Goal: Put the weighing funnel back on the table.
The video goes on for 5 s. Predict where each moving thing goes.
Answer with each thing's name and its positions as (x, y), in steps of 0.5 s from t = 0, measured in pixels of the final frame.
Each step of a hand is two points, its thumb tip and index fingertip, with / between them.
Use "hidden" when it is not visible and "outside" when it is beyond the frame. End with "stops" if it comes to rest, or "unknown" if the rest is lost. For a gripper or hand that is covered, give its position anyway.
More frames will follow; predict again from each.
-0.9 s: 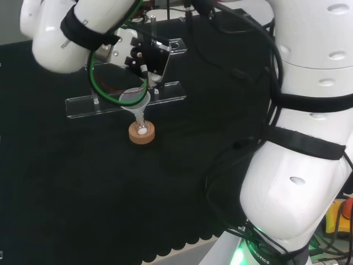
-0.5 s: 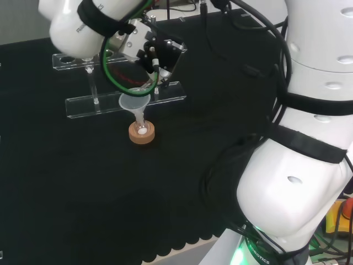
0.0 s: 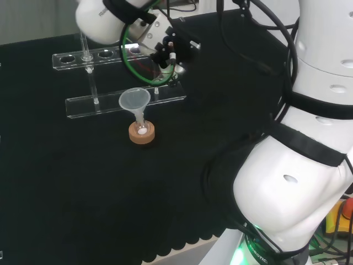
glass weighing funnel: (166, 76) (176, 73) (184, 72) (190, 79) (196, 86) (197, 94) (199, 101) (199, 107) (199, 109) stops
five-fingered robot hand: (165, 69)/(173, 81) (176, 66)/(183, 78) (185, 64)/(191, 77) (191, 72)/(197, 85) (197, 80)/(202, 93) (198, 88)/(204, 101) (200, 95)/(205, 108) (201, 101)/(205, 115) (200, 102)/(204, 116) (199, 104)/(203, 117) (197, 103)/(204, 119)

